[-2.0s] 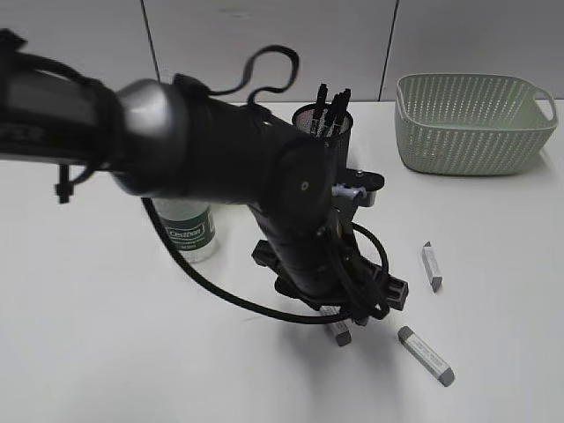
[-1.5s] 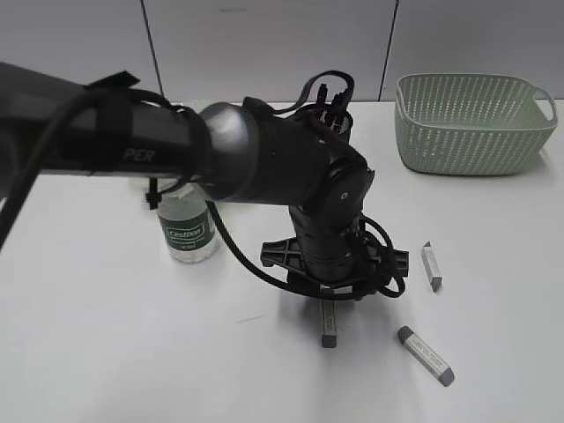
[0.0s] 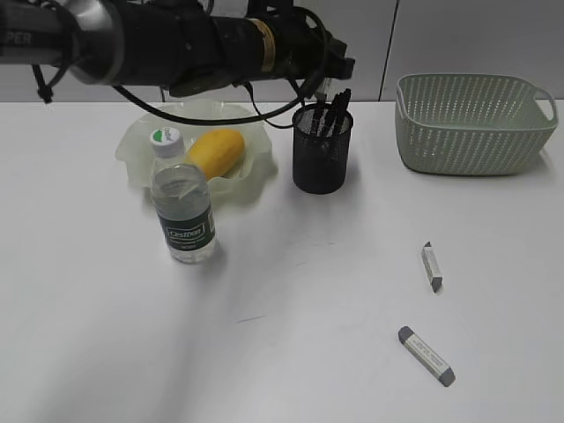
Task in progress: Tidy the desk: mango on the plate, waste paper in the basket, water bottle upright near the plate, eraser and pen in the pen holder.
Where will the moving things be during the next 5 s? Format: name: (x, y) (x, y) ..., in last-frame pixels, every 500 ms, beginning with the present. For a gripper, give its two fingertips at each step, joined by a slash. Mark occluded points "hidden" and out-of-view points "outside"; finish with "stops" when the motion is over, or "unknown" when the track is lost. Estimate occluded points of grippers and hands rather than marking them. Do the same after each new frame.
grey and white eraser: (432, 266) (432, 266) (432, 266) (432, 266) (432, 266) (432, 266) (432, 266) (432, 266) (432, 266) (431, 255) (430, 226)
robot's left gripper: (331, 49)/(340, 52) (323, 67)/(347, 75) (239, 4)/(267, 13) (49, 147)/(83, 160) outside stops
robot's right gripper: outside outside outside outside outside outside outside outside (456, 202)/(494, 192) (421, 254)/(453, 247) (428, 240)/(434, 239)

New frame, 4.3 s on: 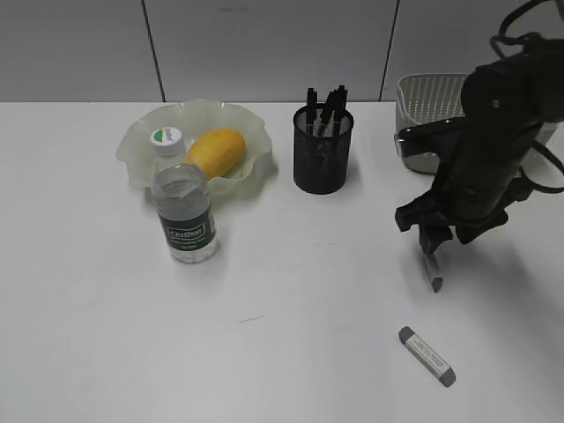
grey and white eraser: (432, 266) (430, 236) (403, 194) (337, 132) hidden hidden hidden hidden hidden hidden hidden
robot's left gripper: outside outside outside outside outside outside outside outside outside (217, 232)/(234, 246) (386, 317)/(430, 329)
robot's right gripper: (427, 246)/(461, 238) (429, 248)/(435, 247) (403, 59)/(410, 58) (337, 65)/(342, 64) (334, 82)/(367, 75) (535, 130)/outside outside stops

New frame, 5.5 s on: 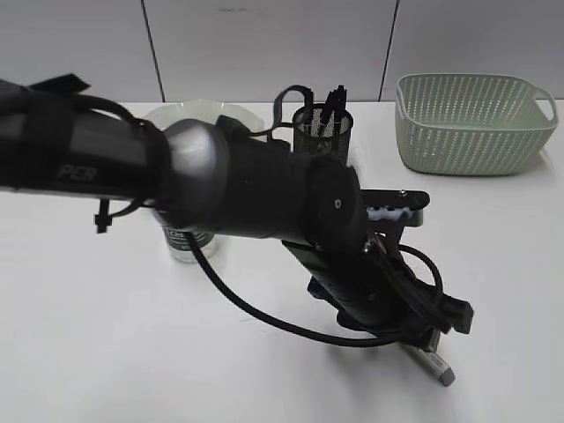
grey and white eraser: (426, 356) (434, 361) (442, 365) (441, 363) (433, 287) (374, 156) hidden hidden hidden hidden hidden
robot's left gripper: (395, 333)/(434, 343) (405, 337)/(442, 345) (445, 333)/(484, 342) (442, 339)/(471, 360) (446, 335)/(458, 345) (373, 43)/(384, 46) (339, 63)/(349, 66) (309, 57)/(334, 66) (177, 46)/(208, 58) outside outside

